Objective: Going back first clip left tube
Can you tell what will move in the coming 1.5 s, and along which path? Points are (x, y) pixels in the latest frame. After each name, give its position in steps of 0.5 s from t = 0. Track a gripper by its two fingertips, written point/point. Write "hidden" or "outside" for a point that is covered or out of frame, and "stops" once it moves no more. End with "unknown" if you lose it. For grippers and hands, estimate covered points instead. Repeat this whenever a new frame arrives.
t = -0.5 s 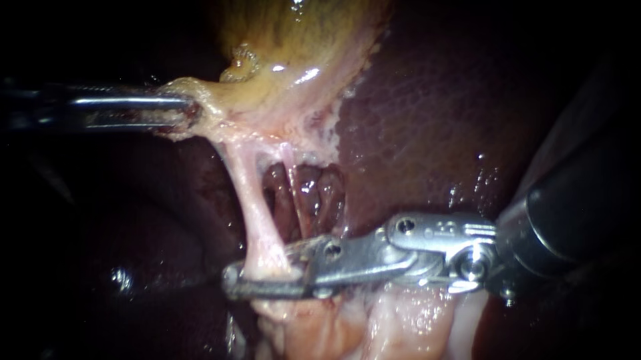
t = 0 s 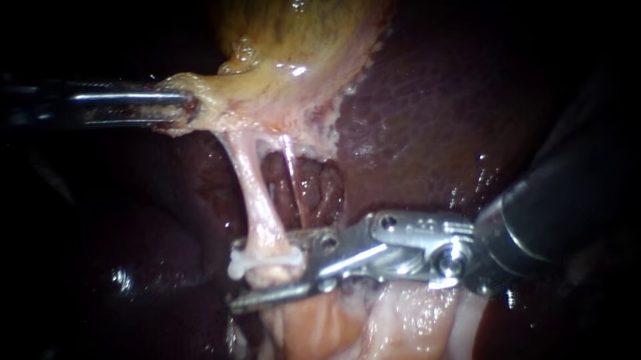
white surgical clip: (265, 261) (264, 245) (265, 247) (273, 251)
thick pale pink tube (cystic duct): (256, 199) (256, 192) (259, 194) (277, 200)
left gripper: (194, 99)/(190, 118) (194, 100)/(190, 118) (203, 101)/(199, 120) (241, 102)/(237, 121)
right gripper: (234, 246)/(231, 305) (320, 204)/(322, 270) (389, 181)/(388, 248) (391, 180)/(390, 247)

